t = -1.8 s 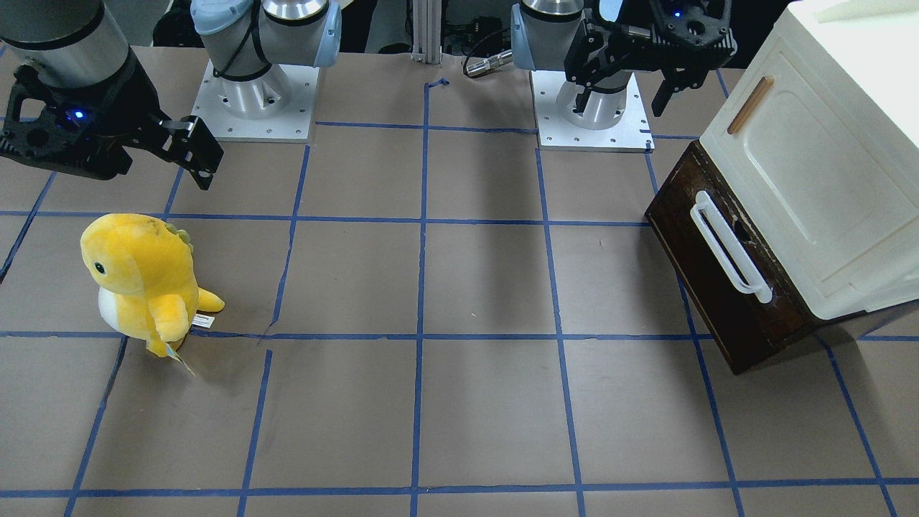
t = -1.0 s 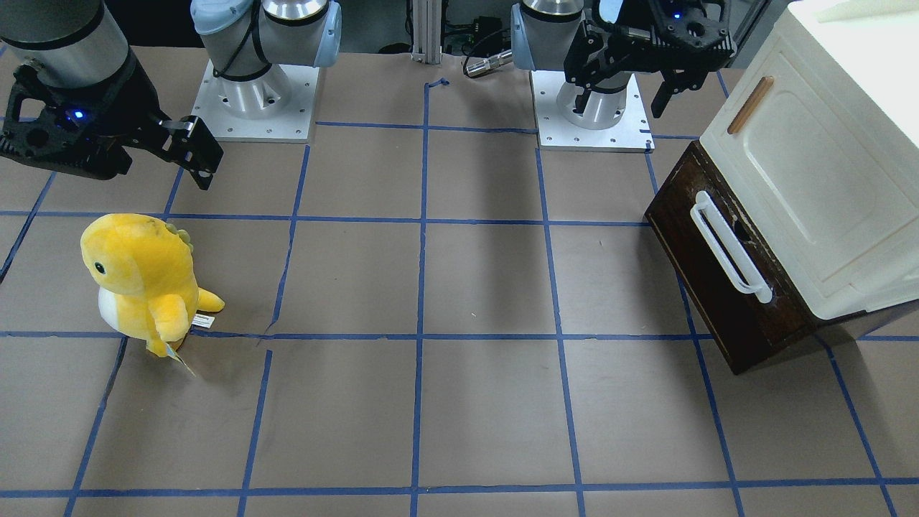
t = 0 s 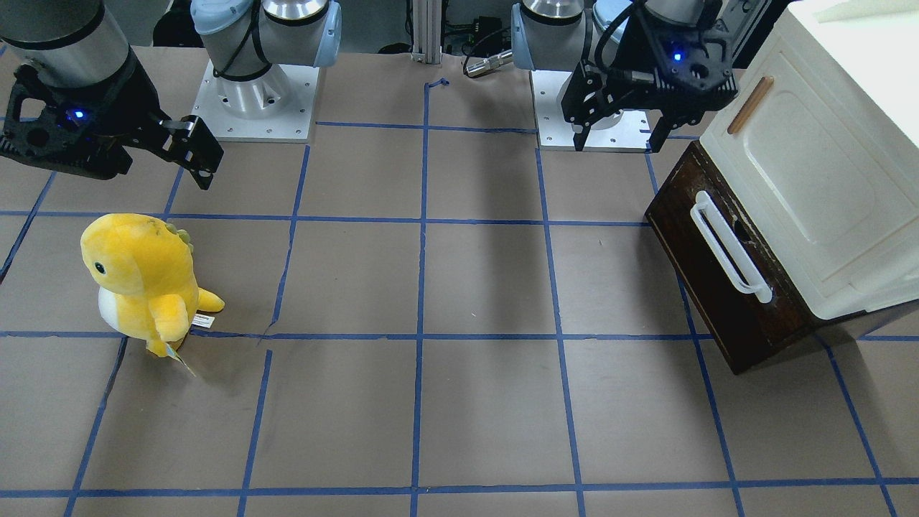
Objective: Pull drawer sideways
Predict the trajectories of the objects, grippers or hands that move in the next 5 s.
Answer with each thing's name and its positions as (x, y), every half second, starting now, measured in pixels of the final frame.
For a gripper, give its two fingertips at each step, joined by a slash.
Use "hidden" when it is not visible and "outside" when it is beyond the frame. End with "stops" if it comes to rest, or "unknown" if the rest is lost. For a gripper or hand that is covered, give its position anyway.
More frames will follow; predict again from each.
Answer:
robot's left gripper: (649, 148)/(579, 147) (613, 189)/(549, 195) (594, 234)/(538, 238) (638, 251)/(588, 255) (684, 252)/(641, 255) (712, 257)/(671, 259) (749, 252)/(703, 256) (752, 249)/(708, 254) (743, 252)/(716, 255) (737, 250)/(723, 252) (738, 249)/(724, 250)

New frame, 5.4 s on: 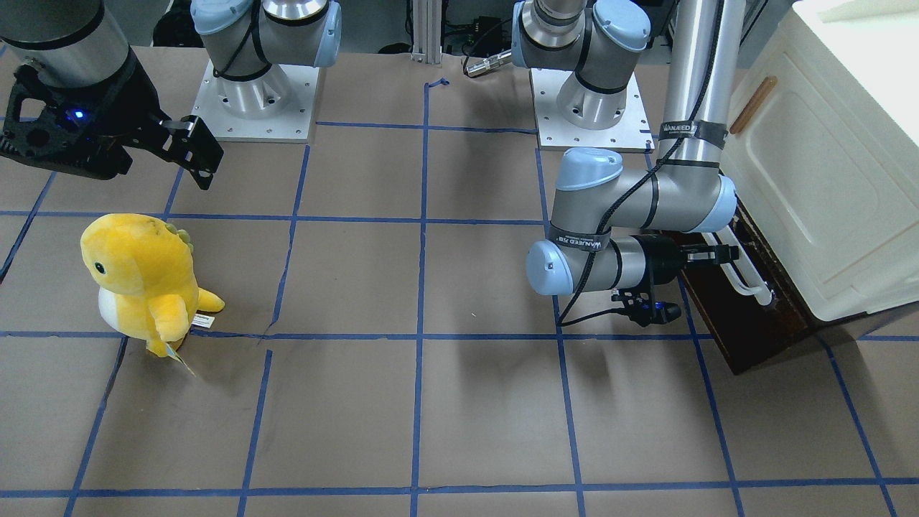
dark brown drawer with white handle: (751, 250) (749, 250) (747, 251) (744, 252) (738, 253) (732, 254) (726, 255) (719, 255) (713, 256) stops
robot's left gripper: (738, 252)/(724, 253) (737, 255)/(722, 256) (732, 256)/(718, 257) (725, 258)/(711, 259) (720, 261)/(706, 261) (707, 262)/(694, 263) (694, 264)/(681, 264) (683, 265)/(671, 265) (675, 265)/(664, 265) (676, 266)/(664, 266) (674, 263)/(637, 267)

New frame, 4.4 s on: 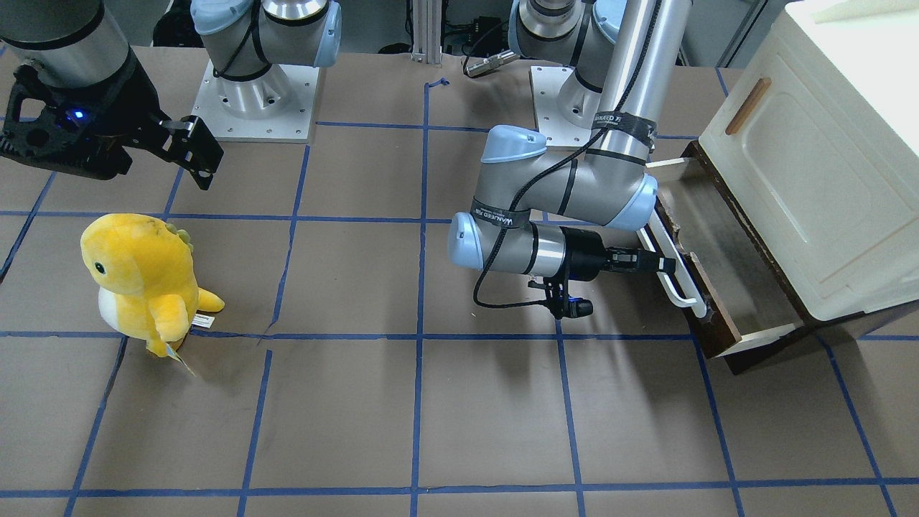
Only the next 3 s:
robot's left gripper: (676, 266)/(664, 266) (677, 264)/(642, 267) (639, 242)/(590, 253) (590, 203)/(525, 216) (633, 162)/(563, 167) (650, 156)/(581, 161) (650, 151)/(581, 156)

